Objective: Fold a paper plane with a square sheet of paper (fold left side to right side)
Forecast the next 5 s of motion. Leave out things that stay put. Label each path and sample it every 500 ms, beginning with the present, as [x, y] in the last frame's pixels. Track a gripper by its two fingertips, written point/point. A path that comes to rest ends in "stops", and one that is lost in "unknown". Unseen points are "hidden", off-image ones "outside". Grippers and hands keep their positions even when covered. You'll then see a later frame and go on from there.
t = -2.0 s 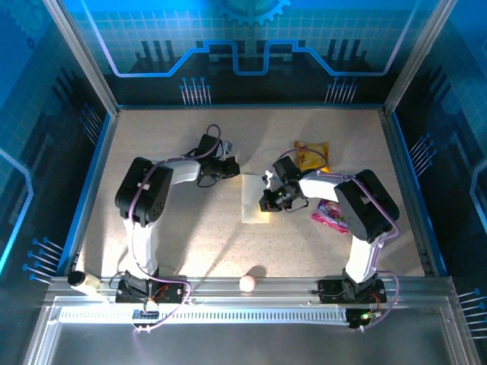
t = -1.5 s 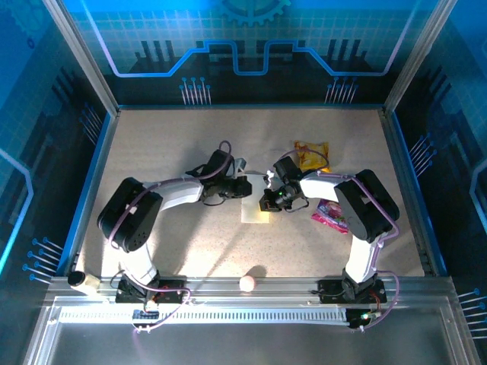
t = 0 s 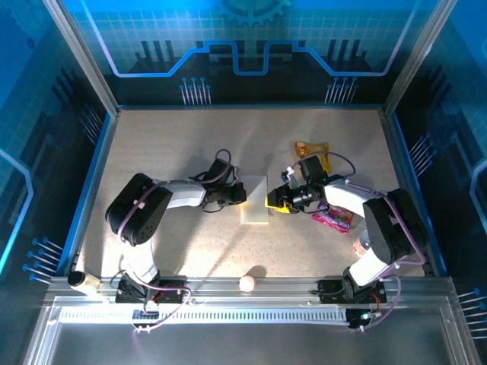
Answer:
robot's left gripper: [244, 198]/[245, 198] [244, 198]/[245, 198] [244, 198]/[245, 198] [244, 198]/[245, 198] [244, 198]/[245, 198] [244, 199]/[245, 199] [244, 199]/[245, 199] [239, 187]/[247, 187] [249, 216]/[263, 224] [254, 210]/[269, 222] [257, 214]/[265, 220]
robot's right gripper: [266, 204]/[275, 208] [265, 215]/[273, 219] [263, 218]/[270, 223] [261, 217]/[268, 221] [256, 203]/[262, 207] [258, 200]/[264, 204] [261, 204]/[265, 205] [263, 203]/[264, 204] stops

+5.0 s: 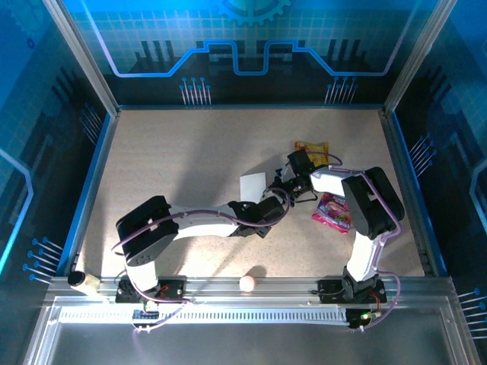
robot's left gripper: [257, 214]/[265, 220] [260, 216]/[261, 216] [259, 217]/[259, 218] [253, 210]/[253, 210] [254, 209]/[254, 209] [253, 209]/[254, 209] [252, 213]/[253, 214] [252, 216]/[252, 216] [248, 213]/[248, 213] stops
robot's right gripper: [262, 201]/[263, 202] [261, 200]/[264, 202] [264, 187]/[269, 191] [280, 198]/[281, 199] [268, 213]/[268, 213] [264, 214]/[264, 214] [263, 214]/[264, 214] stops

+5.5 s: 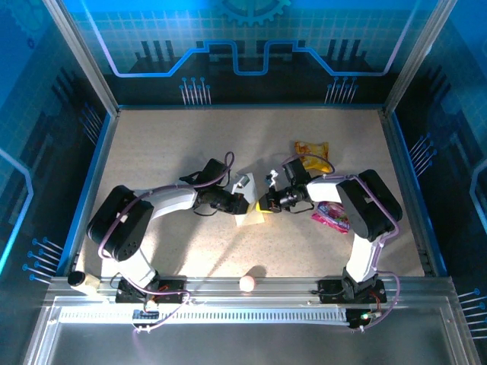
robot's left gripper: [249, 210]/[249, 210] [247, 213]/[248, 213] [243, 210]/[244, 210] [239, 213]/[239, 213] [237, 210]/[238, 210] stops

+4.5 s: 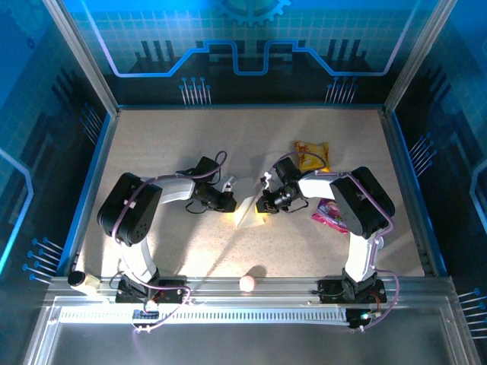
robot's left gripper: [235, 210]/[236, 210] [236, 210]/[236, 210] [235, 211]/[235, 211] [235, 211]/[235, 211] [236, 211]/[236, 211] [236, 211]/[236, 211] [236, 211]/[236, 211] [236, 211]/[236, 211] [232, 199]/[236, 199] [242, 221]/[242, 220] [244, 224]/[245, 224]
robot's right gripper: [257, 213]/[258, 213] [257, 213]/[258, 213] [257, 213]/[258, 213] [257, 213]/[257, 213] [255, 210]/[256, 210] [245, 204]/[246, 204] [245, 210]/[245, 210] [247, 212]/[247, 212] stops

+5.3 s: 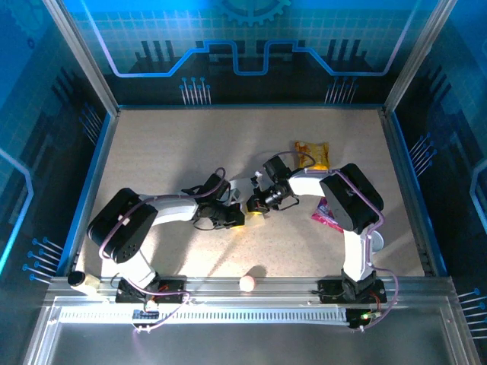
robot's right gripper: [248, 213]/[248, 213] [248, 213]/[248, 213] [248, 213]/[248, 213] [248, 213]/[248, 213] [248, 213]/[248, 213] [251, 213]/[251, 213] [244, 216]/[245, 216] [246, 217]/[246, 217] [246, 217]/[247, 217] [253, 209]/[253, 209] [261, 198]/[262, 198]

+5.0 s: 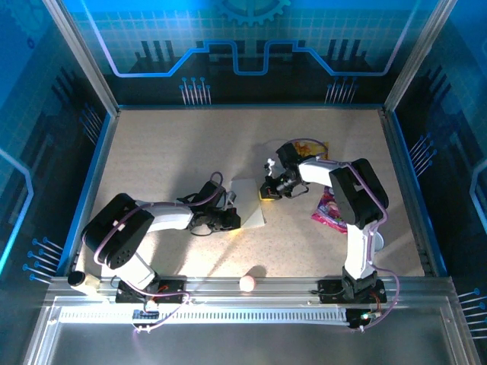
robot's left gripper: [239, 226]/[240, 226] [239, 227]/[239, 227] [239, 227]/[239, 227] [245, 218]/[246, 218] [247, 219]/[248, 218] [246, 221]/[246, 221] [242, 226]/[242, 226] [239, 229]/[239, 229] [239, 225]/[239, 225] [248, 217]/[249, 217] [249, 218]/[249, 218]
robot's right gripper: [261, 199]/[262, 199] [255, 200]/[255, 200] [252, 209]/[252, 209] stops

